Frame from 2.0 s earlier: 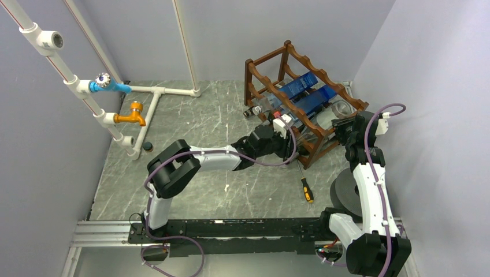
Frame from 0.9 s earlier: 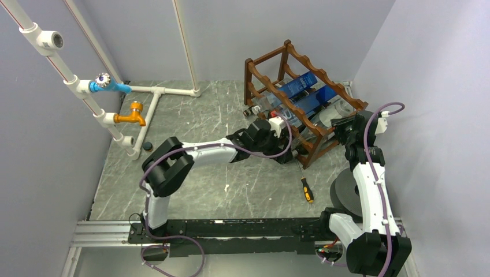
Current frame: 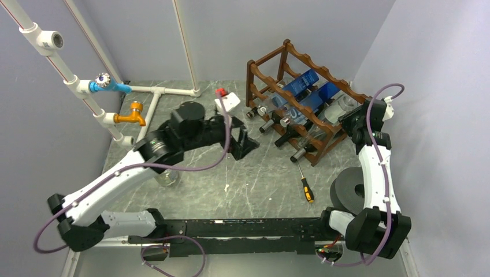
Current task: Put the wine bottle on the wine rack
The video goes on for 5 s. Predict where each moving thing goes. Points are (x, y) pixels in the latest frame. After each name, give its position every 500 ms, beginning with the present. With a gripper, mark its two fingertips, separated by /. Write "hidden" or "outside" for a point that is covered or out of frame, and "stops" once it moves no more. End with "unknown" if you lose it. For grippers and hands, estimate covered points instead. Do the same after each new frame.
robot's left gripper: (244, 125)/(259, 144) (211, 120)/(231, 139) (203, 118)/(225, 137) (203, 118)/(225, 136) (182, 118)/(208, 132) (149, 108)/(179, 117) (124, 118)/(155, 122) (128, 117)/(159, 119) (127, 117)/(157, 118) (133, 115)/(163, 116) (140, 113)/(169, 115)
robot's right gripper: (341, 118)/(344, 122) (351, 116)/(355, 119) (353, 103)/(368, 112) (320, 85)/(342, 92) (256, 108)/(274, 105) (207, 141)/(221, 130) (166, 164)/(179, 147) (145, 162)/(158, 141) (149, 157)/(153, 149) (175, 153)/(180, 144) (196, 155)/(199, 145)

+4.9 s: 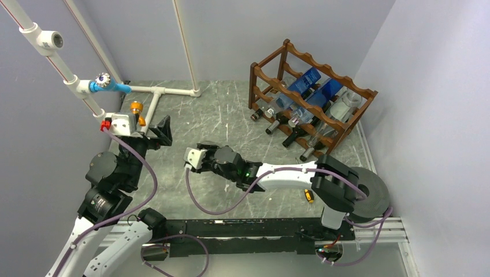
clear wine bottle with white label: hidden hidden (219, 151) (226, 151) (239, 159) stops
robot's left gripper: (139, 113)/(169, 115) (149, 113)/(177, 116) (154, 113)/(181, 117) (156, 114)/(183, 117) (156, 114)/(184, 117) (159, 113)/(186, 117) (168, 113)/(194, 118) (189, 121)/(211, 128) (208, 160)/(225, 163) (218, 176)/(232, 179) (222, 184)/(237, 190)
robot's right gripper: (194, 154)/(197, 144) (205, 158)/(206, 149) (207, 164)/(206, 155) (204, 168)/(201, 160) (213, 177)/(210, 170) (217, 184)/(212, 166) (220, 184)/(219, 162) (233, 183)/(247, 162) (251, 166)/(269, 164) (246, 165)/(261, 170) (240, 156)/(255, 161)

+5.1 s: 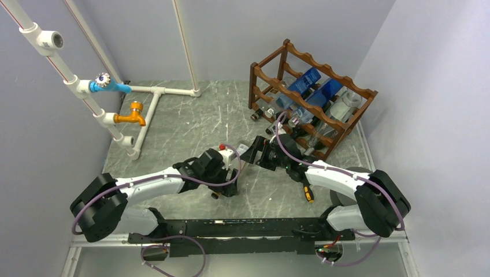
clear wine bottle with white label: (237, 162) (234, 160) (233, 159) (229, 159) (222, 159) (218, 161) (216, 164) (219, 159) (225, 145) (233, 130) (241, 122)
robot's left gripper: (221, 185)/(236, 193) (218, 181)/(227, 185) (216, 179)/(225, 184) (209, 179)/(218, 183) (203, 180)/(212, 184) (201, 180)/(210, 183) (198, 186)/(207, 190) (201, 184)/(210, 188) (211, 166)/(220, 169) (219, 153)/(228, 154) (229, 141)/(238, 143)
robot's right gripper: (241, 157)/(256, 162) (242, 158)/(258, 162) (250, 148)/(269, 147) (261, 124)/(284, 119) (273, 95)/(290, 90) (271, 88)/(284, 81) (272, 86)/(277, 82) (271, 86)/(275, 83) (265, 94)/(269, 91) stops

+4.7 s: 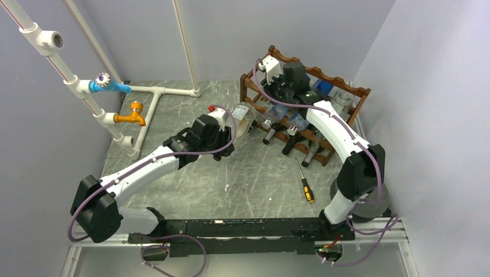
clear wine bottle with white label: (238, 124) (243, 121) (246, 119) (242, 112) (238, 105) (240, 92) (266, 65) (275, 62) (278, 56) stops
robot's left gripper: (224, 146)/(233, 148) (232, 139)/(240, 142) (231, 139)/(240, 141) (231, 139)/(240, 141) (221, 142)/(230, 144) (225, 116)/(235, 118) (253, 85)/(262, 87) (259, 84)/(268, 87) (263, 78)/(272, 82) stops
robot's right gripper: (264, 95)/(268, 92) (264, 96)/(267, 92) (264, 96)/(267, 92) (264, 96)/(267, 92) (258, 104)/(271, 94) (288, 75)/(315, 71) (306, 80)/(334, 79) (310, 82)/(339, 81) stops

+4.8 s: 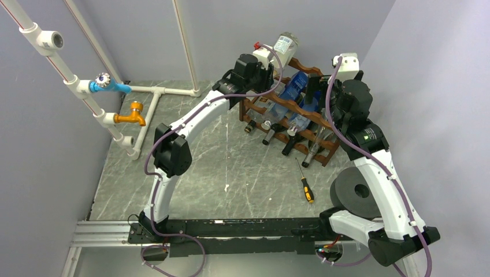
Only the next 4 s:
robot's left gripper: (264, 78)/(272, 81) (262, 74)/(273, 78) (263, 55)/(276, 60) (253, 46)/(275, 54) (202, 51)/(228, 64) (130, 89)/(157, 105) (114, 99)/(142, 114) (122, 96)/(151, 110) (126, 93)/(155, 106)
robot's right gripper: (309, 84)/(338, 82) (309, 84)/(338, 82) (307, 85)/(336, 83) (304, 86)/(333, 83) (308, 93)/(335, 90) (336, 106)/(364, 104) (339, 105)/(367, 104) (341, 103)/(369, 103) (347, 107)/(375, 108)

